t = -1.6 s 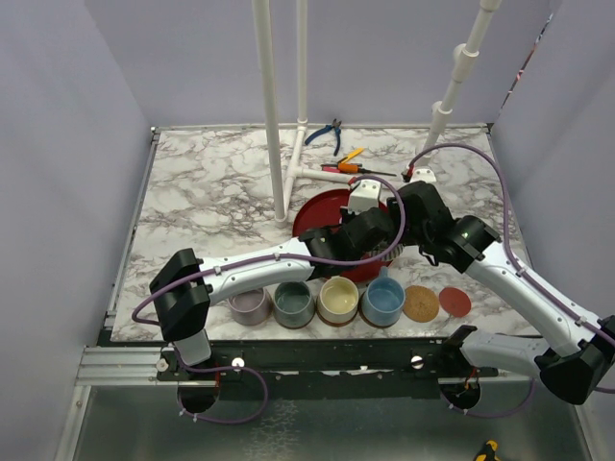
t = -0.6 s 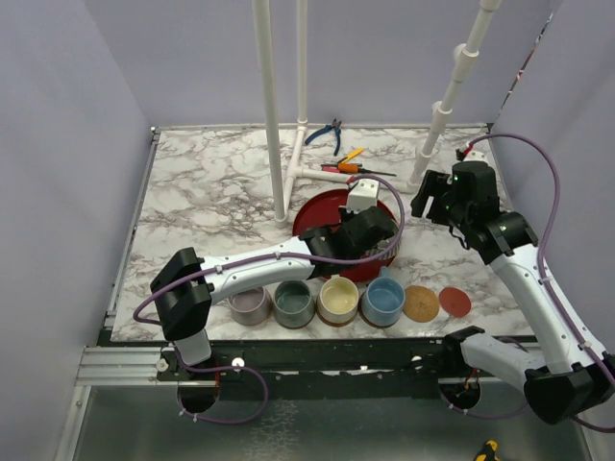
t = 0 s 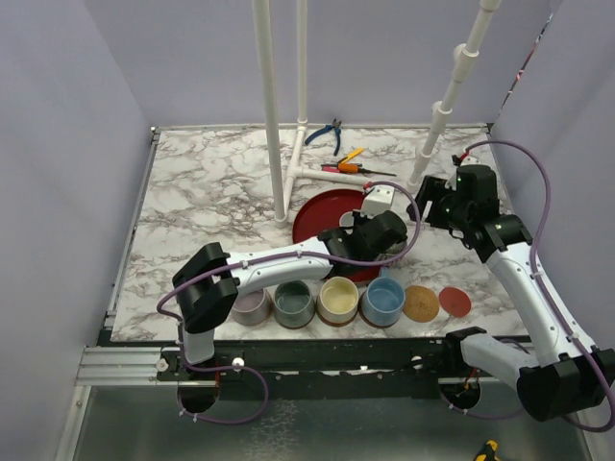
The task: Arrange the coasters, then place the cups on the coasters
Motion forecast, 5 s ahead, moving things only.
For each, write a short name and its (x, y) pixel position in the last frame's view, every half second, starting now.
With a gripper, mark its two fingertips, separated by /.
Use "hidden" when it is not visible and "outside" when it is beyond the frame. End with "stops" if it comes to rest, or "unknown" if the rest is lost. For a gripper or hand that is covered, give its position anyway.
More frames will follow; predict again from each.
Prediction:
ribbed grey striped mug: (386, 243) (383, 241) (379, 239) (379, 238) (378, 238) (382, 238) (403, 239) (425, 241) (430, 260) (435, 279) (437, 292)
robot's left gripper: (375, 230)/(375, 230) (388, 224)/(388, 224) (365, 226)/(376, 228) (354, 223)/(369, 224) (357, 219)/(376, 222) (361, 225)/(363, 225) (361, 225)/(363, 225) (404, 224)/(406, 225) (418, 258)/(420, 259) (426, 269)/(428, 270) (418, 276)/(420, 277)
robot's right gripper: (409, 210)/(434, 214) (403, 232)/(427, 237) (391, 228)/(411, 232) (390, 238)/(395, 238) (396, 230)/(396, 229) (390, 225)/(393, 224) (395, 205)/(424, 206) (444, 189)/(473, 203) (480, 170)/(511, 191) stops

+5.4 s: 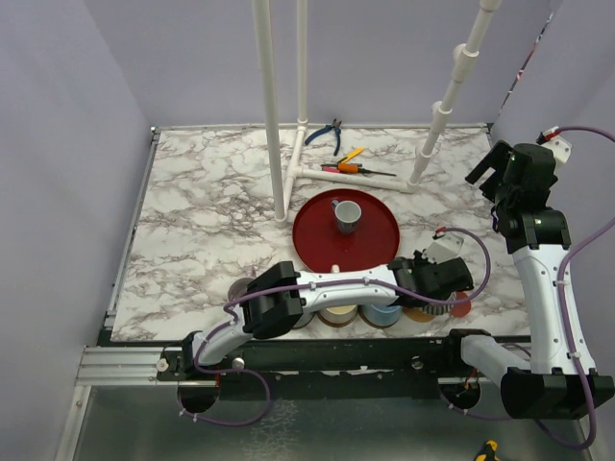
ribbed grey striped mug: (434, 295) (431, 296) (428, 297) (425, 298) (422, 297) stops
robot's left gripper: (418, 277)/(420, 278) (414, 281)/(416, 283) (413, 281)/(415, 282) (412, 280)/(414, 281) (412, 279)/(417, 282) (413, 275)/(421, 280) (413, 271)/(428, 280) (409, 269)/(428, 281) (421, 284)/(436, 303) (428, 294)/(439, 312) (428, 300)/(437, 315)

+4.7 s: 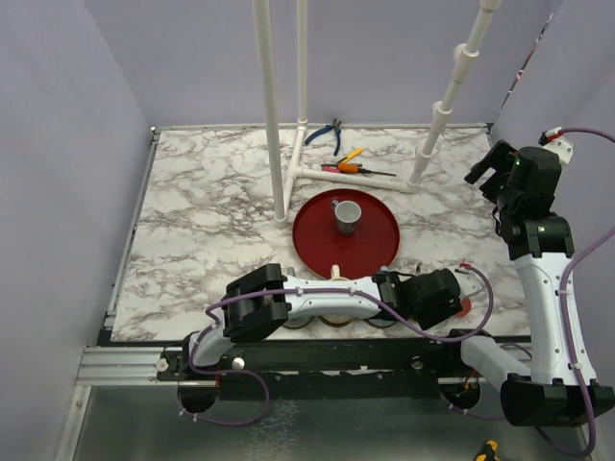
robot's left gripper: (427, 299)/(436, 316) (430, 302)/(435, 312) (432, 307)/(435, 313) (437, 313)/(437, 314) (438, 314)/(438, 314) (439, 315)/(439, 315) (442, 315)/(442, 315) (442, 316)/(442, 316) (441, 317)/(442, 318) (438, 307)/(446, 323) (434, 259)/(453, 291)

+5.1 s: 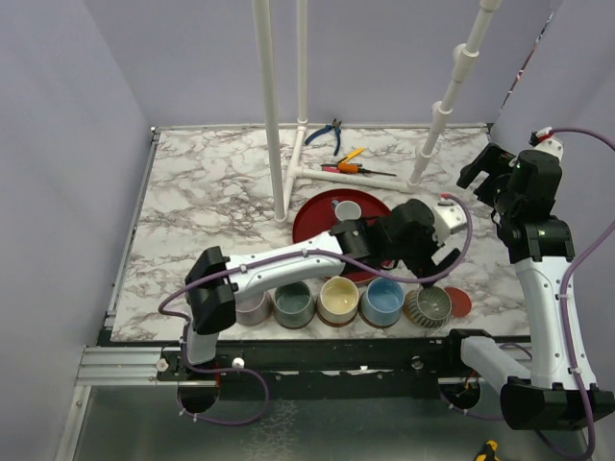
small grey-white cup: (347, 216) hidden (347, 216) (349, 214) (373, 200) hidden hidden hidden hidden hidden (448, 233)
robot's left gripper: (424, 240)/(446, 272) (328, 201)/(357, 216) (275, 196)/(308, 205) (276, 197)/(308, 204) (312, 196)/(345, 204) (374, 205)/(403, 212) (387, 215)/(393, 216) (391, 216)/(397, 217) (383, 214)/(384, 214) (379, 216)/(380, 216) (437, 222)/(438, 222)
robot's right gripper: (465, 169)/(497, 186) (390, 191)/(421, 195) (355, 204)/(378, 200) (360, 212)/(362, 211) (388, 197)/(388, 197) (416, 220)/(416, 220) (419, 225)/(419, 225) (419, 225)/(419, 225) (403, 216)/(438, 221) (441, 169)/(473, 186) (485, 153)/(524, 171)

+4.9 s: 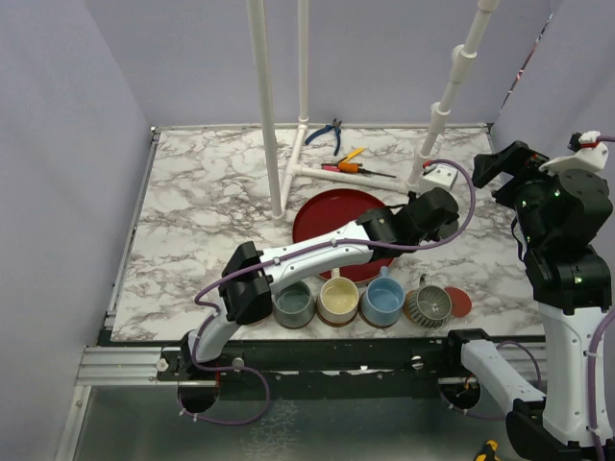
small grey-white cup: (445, 227) (460, 257) (472, 285) (473, 298) (470, 301) stops
robot's left gripper: (431, 217)/(432, 217) (446, 246)/(447, 246) (463, 276)/(463, 276) (467, 286)/(467, 287) (463, 288)/(463, 289) (459, 291)/(459, 291) (459, 286)/(460, 286) (458, 285)/(459, 286) (458, 281)/(464, 287) (453, 275)/(465, 286) (466, 257)/(486, 274)
robot's right gripper: (478, 154)/(516, 171) (490, 151)/(530, 171) (494, 148)/(534, 169) (492, 148)/(532, 168) (489, 148)/(529, 167) (485, 147)/(524, 166) (483, 147)/(522, 166) (480, 147)/(519, 165) stops

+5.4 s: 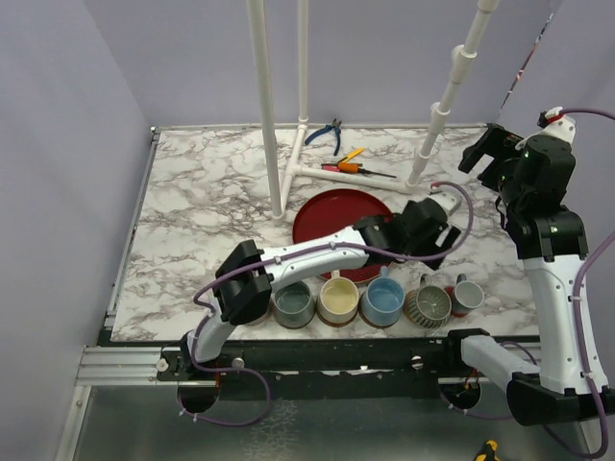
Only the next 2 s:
robot's left gripper: (416, 236)/(442, 254) (308, 181)/(341, 190) (244, 165)/(279, 170) (164, 178)/(201, 165) (144, 181)/(182, 164)
robot's right gripper: (468, 150)/(505, 166) (463, 149)/(499, 164) (460, 151)/(497, 163) (456, 161)/(496, 167) (455, 163)/(494, 169)

